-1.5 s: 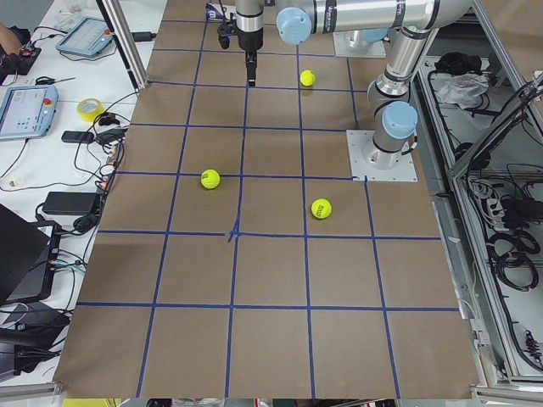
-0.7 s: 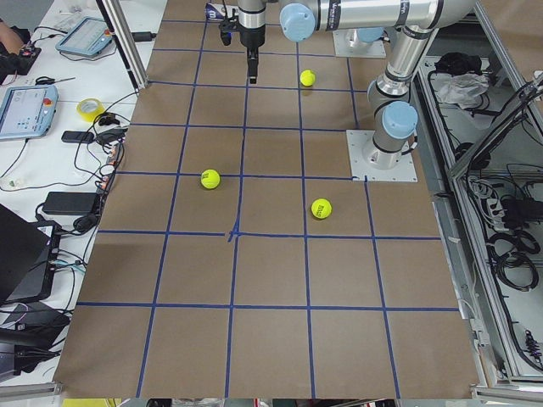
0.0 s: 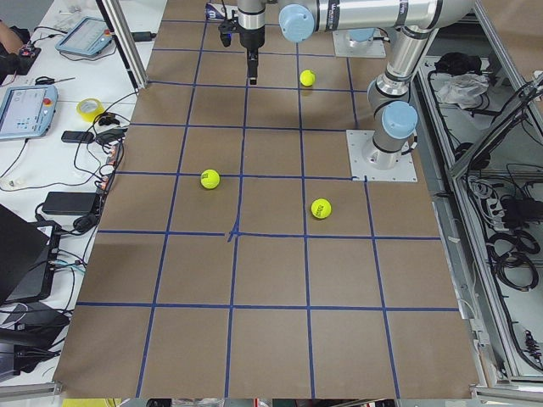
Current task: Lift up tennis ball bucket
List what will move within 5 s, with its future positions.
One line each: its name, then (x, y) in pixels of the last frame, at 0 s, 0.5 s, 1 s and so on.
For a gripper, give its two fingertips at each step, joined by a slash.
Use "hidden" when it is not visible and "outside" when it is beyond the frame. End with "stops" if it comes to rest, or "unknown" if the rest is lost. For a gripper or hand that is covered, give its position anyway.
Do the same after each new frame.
white and blue tennis ball can: (225, 13) (225, 13) (225, 13) (225, 13) (224, 13) (223, 13) (222, 14) (223, 21) (229, 40) (234, 58) (239, 77)
right gripper: (253, 85)/(253, 81) (252, 85)/(252, 81) (252, 85)/(252, 81) (252, 85)/(252, 81) (253, 85)/(253, 81) (252, 86)/(252, 82) (252, 87)/(252, 83) (252, 90)/(252, 86) (251, 96)/(251, 92) stops
left gripper: (224, 10)/(224, 3) (224, 13)/(224, 5) (223, 16)/(223, 8) (224, 18)/(224, 9) (224, 18)/(224, 9) (225, 18)/(224, 10) (226, 18)/(225, 10) (225, 24)/(226, 17) (223, 41)/(232, 36) (228, 58)/(239, 54) (232, 75)/(246, 73)

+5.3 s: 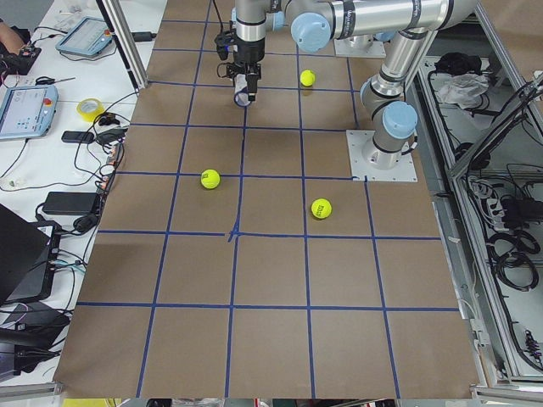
white and blue tennis ball can: (242, 87) (243, 88) (244, 89) (245, 90) (245, 90) (245, 90) (245, 90) (245, 90) (245, 90) (232, 89) (218, 89)
right gripper: (252, 101)/(252, 97) (252, 103)/(252, 99) (251, 106)/(251, 101) (249, 108)/(249, 103) (241, 110)/(241, 105) (233, 111)/(233, 106) (235, 110)/(235, 105) (240, 108)/(240, 103) (245, 105)/(245, 100) (232, 98)/(231, 93) (217, 91)/(217, 87)
left gripper: (234, 84)/(250, 83) (235, 74)/(252, 73) (237, 64)/(253, 64) (238, 56)/(254, 56) outside outside outside outside outside outside outside

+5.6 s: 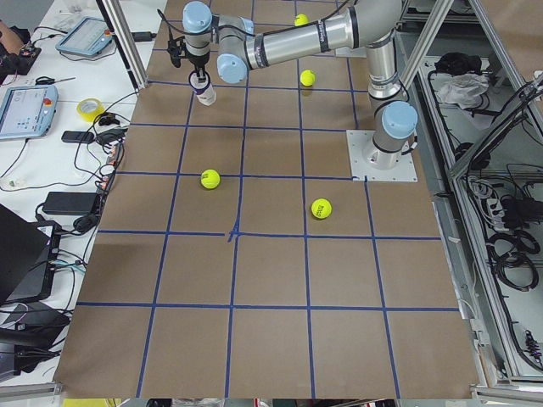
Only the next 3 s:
white and blue tennis ball can: (203, 88) (207, 90) (211, 92) stops
right gripper: (201, 83)/(200, 79) (204, 81)/(203, 77) (207, 78)/(206, 75) (209, 74)/(209, 70) (211, 67)/(211, 63) (214, 64)/(214, 60) (221, 70)/(221, 65)

